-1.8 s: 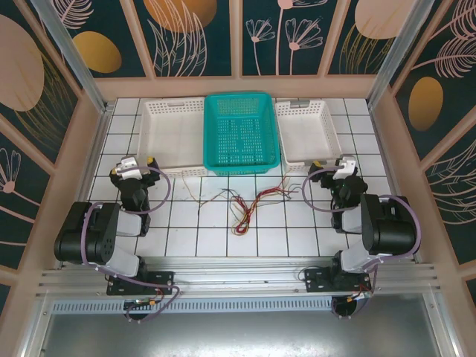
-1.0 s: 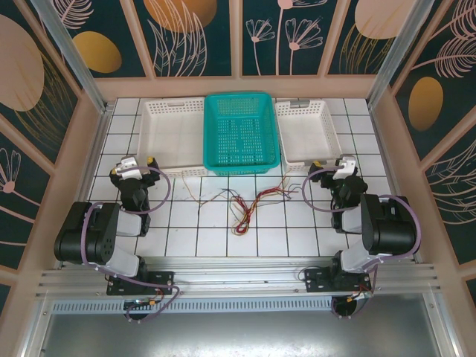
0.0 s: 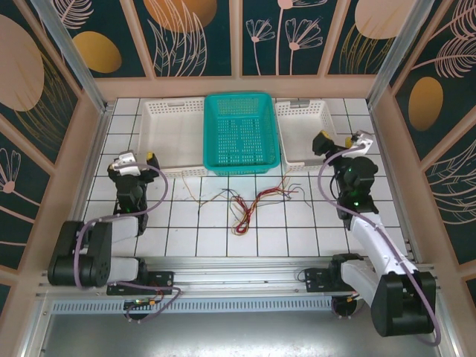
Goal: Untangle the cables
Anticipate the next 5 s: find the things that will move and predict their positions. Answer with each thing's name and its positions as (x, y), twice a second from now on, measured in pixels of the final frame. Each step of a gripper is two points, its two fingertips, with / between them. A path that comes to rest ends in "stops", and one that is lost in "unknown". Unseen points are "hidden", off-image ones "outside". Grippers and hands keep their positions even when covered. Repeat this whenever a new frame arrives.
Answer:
yellow cable: (250, 208) (250, 208) (250, 208) (249, 208) (247, 208) (241, 204) (236, 196) (241, 191) (247, 187) (253, 183) (259, 178)
yellow cable: (218, 202) (218, 202) (218, 202) (218, 202) (219, 202) (218, 203) (218, 203) (225, 206) (229, 208) (231, 203) (233, 196)
red cables: (251, 207) (251, 207) (251, 207) (250, 207) (248, 206) (240, 202) (235, 195) (240, 191) (246, 187) (251, 183) (256, 179)
black cable: (259, 204) (259, 204) (259, 204) (258, 204) (253, 203) (243, 199) (236, 195) (239, 192) (244, 189) (249, 185) (252, 181)
black cable: (225, 202) (225, 202) (225, 202) (225, 202) (224, 202) (222, 202) (224, 201) (231, 200) (236, 197) (240, 193) (243, 188)
robot's left gripper: (120, 160)/(147, 154) (118, 138)/(140, 123) (140, 172)/(158, 157) (150, 186)/(166, 172) (162, 192)/(179, 179) (173, 194)/(188, 182) (196, 192)/(209, 184) (219, 191)/(233, 186) (221, 190)/(234, 185) (218, 191)/(234, 185) (207, 185)/(224, 176)
robot's right gripper: (323, 132)/(346, 139) (278, 153)/(299, 157) (246, 205)/(266, 205) (241, 209)/(258, 212) (242, 205)/(246, 206) (238, 202)/(238, 202) (243, 189)/(243, 189) (246, 185)/(246, 185) (252, 181)/(252, 181) (259, 177)/(259, 177) (265, 175)/(265, 175)

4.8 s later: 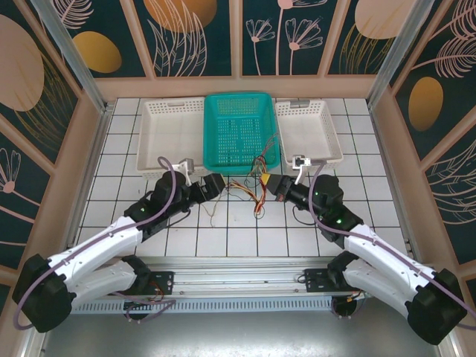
yellow cable: (257, 180) (261, 175) (262, 171) (257, 172) (256, 173) (257, 174) (265, 181) (270, 195) (261, 204) (255, 204) (256, 202)
yellow cable: (233, 198) (234, 192) (235, 189) (233, 191) (229, 192) (225, 193) (214, 196) (205, 201) (200, 206) stops
red cables: (254, 181) (257, 177) (259, 174) (254, 176) (253, 177) (253, 179) (256, 186) (257, 199) (248, 206) (243, 206) (245, 204)
black cable: (251, 182) (253, 180) (254, 178) (249, 178) (248, 178) (247, 179) (249, 183) (252, 193) (245, 201) (240, 202) (241, 199)
black cable: (242, 190) (245, 187) (246, 185) (244, 187) (243, 188) (242, 189) (239, 197) (238, 206) (231, 212) stops
robot's left gripper: (205, 187)/(223, 179) (219, 190)/(234, 180) (233, 197)/(246, 183) (239, 186)/(248, 171) (240, 185)/(246, 174) (241, 182)/(242, 181) (226, 186)/(226, 186) (213, 195)/(214, 194) (212, 200)/(212, 199) (213, 198)/(214, 198) (214, 193)/(214, 193)
robot's right gripper: (264, 176)/(264, 176) (268, 172)/(268, 172) (267, 167)/(267, 167) (260, 169)/(260, 169) (258, 172)/(258, 172) (259, 172)/(259, 172) (274, 174)/(274, 174) (284, 196)/(284, 196) (284, 201)/(286, 202) (277, 205)/(284, 208) (257, 212)/(261, 213)

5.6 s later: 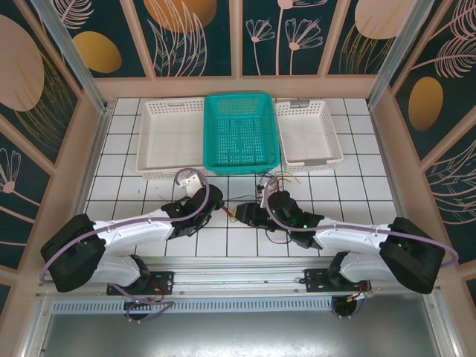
yellow cable: (200, 204) (200, 204) (200, 204) (200, 203) (200, 203) (200, 202) (206, 205) (212, 207) (215, 207) (214, 205) (212, 202)
black cable: (231, 208) (231, 208) (231, 208) (230, 207) (230, 206) (230, 205) (234, 206) (239, 208) stops
robot's left gripper: (214, 191)/(215, 191) (214, 192)/(214, 191) (215, 190)/(215, 189) (215, 190)/(216, 189) (216, 190)/(217, 190) (215, 191)/(216, 191) (221, 196)/(222, 195) (215, 203)/(231, 196) (242, 203)/(257, 203) (244, 216)/(257, 217) (244, 218)/(254, 219)
robot's right gripper: (234, 211)/(238, 213) (234, 219)/(239, 220) (237, 222)/(242, 223) (238, 212)/(242, 214) (241, 206)/(244, 207) (243, 206)/(243, 206) (254, 209)/(254, 209) (260, 211)/(260, 211) (260, 211)/(260, 211) (259, 209)/(259, 209) (255, 208)/(255, 208)

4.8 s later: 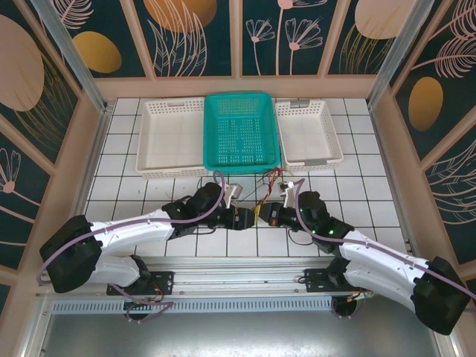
yellow cable: (260, 199) (258, 199) (256, 200) (254, 201) (254, 202) (257, 201) (257, 203) (258, 205) (259, 207) (260, 206) (269, 202)
yellow cable: (213, 202) (211, 201) (211, 201) (210, 201) (207, 204) (208, 203) (207, 203) (206, 202) (205, 202) (205, 202) (196, 202)
red cables: (252, 199) (250, 199) (248, 201) (246, 202) (245, 204) (247, 203) (247, 205) (247, 206) (248, 208) (249, 206) (243, 205)
black cable: (248, 196) (246, 196) (244, 197) (243, 198) (241, 199) (242, 199) (242, 199) (242, 200) (242, 200) (243, 196) (235, 192)
robot's left gripper: (244, 218)/(256, 219) (243, 218)/(249, 219) (242, 217)/(250, 218) (228, 211)/(244, 212) (223, 206)/(229, 205) (228, 206)/(228, 205) (221, 209)/(222, 209) (222, 207)/(223, 207) (224, 204)/(224, 204) (224, 203)/(225, 202) (218, 201)/(218, 200)
robot's right gripper: (256, 209)/(256, 209) (255, 208)/(255, 208) (255, 210)/(255, 210) (255, 212)/(255, 212) (256, 213)/(256, 213) (263, 212)/(263, 212) (262, 213)/(269, 212) (258, 226)/(262, 227) (250, 231)/(254, 232) (252, 225)/(252, 225) (276, 220)/(276, 220)

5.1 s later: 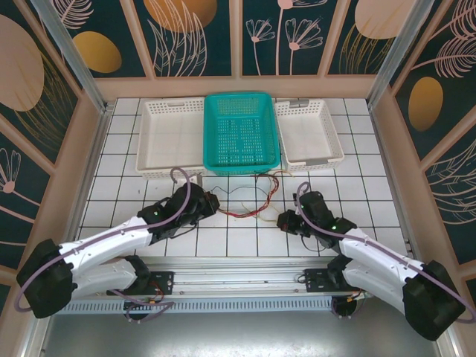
yellow cable: (270, 202) (285, 192) (305, 175) (331, 150) (315, 140) (283, 135) (251, 130) (246, 131) (243, 132) (236, 139) (228, 150)
yellow cable: (195, 202) (173, 197) (158, 195) (151, 194) (157, 188) (169, 179) (181, 171) (181, 173) stops
red cables: (242, 205) (219, 202) (206, 200) (204, 198) (210, 197) (220, 195) (230, 193) stops
black cable: (234, 191) (214, 193) (203, 194) (201, 193) (208, 192) (219, 190) (230, 189) stops
black cable: (237, 211) (225, 206) (218, 208) (217, 217) (219, 220) (222, 221) (224, 222) stops
robot's left gripper: (216, 200)/(216, 200) (193, 191)/(193, 191) (167, 186)/(167, 185) (161, 187)/(162, 187) (166, 186)/(167, 186) (191, 177)/(191, 177) (201, 159)/(202, 160) (197, 164)/(198, 165) stops
robot's right gripper: (278, 221)/(278, 221) (304, 206)/(304, 206) (330, 187)/(330, 187) (351, 166)/(351, 166) (350, 157)/(350, 157) (293, 149)/(293, 149) (273, 141)/(273, 141) (262, 145)/(262, 145) (254, 142)/(259, 143) (252, 135)/(258, 136) (244, 143)/(250, 144)

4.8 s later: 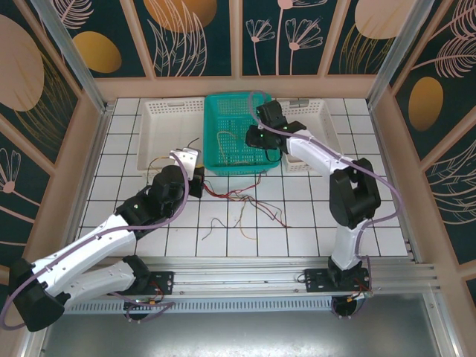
yellow cable: (180, 176) (181, 176) (182, 176) (177, 172) (174, 172) (182, 175) (193, 181) (199, 187) (200, 189) (201, 192) (202, 193)
red cables: (230, 194) (230, 194) (231, 194) (231, 191) (231, 190) (237, 186) (242, 190) (244, 195) (245, 197) (245, 199) (247, 195)
black cable: (229, 190) (229, 190) (230, 190) (227, 188) (226, 188) (235, 184) (241, 190) (242, 196) stops
black cable: (226, 222) (226, 222) (226, 222) (227, 222) (233, 220) (266, 206) (273, 212) (279, 217) (277, 225) stops
robot's left gripper: (199, 164)/(200, 165) (199, 165)/(200, 165) (200, 166)/(201, 166) (197, 161)/(198, 161) (196, 162)/(197, 162) (199, 164)/(200, 164) (211, 167)/(212, 167) (216, 185)/(217, 185) (216, 185)/(216, 184) (216, 188)/(217, 187) (216, 191)/(216, 191)
robot's right gripper: (249, 139)/(254, 140) (241, 154)/(249, 154) (243, 212)/(252, 210) (242, 217)/(251, 216) (245, 212)/(245, 212) (279, 196)/(279, 196) (283, 198)/(284, 198) (264, 199)/(271, 200) (267, 195)/(274, 196) (264, 190)/(266, 190) (277, 185)/(277, 185)

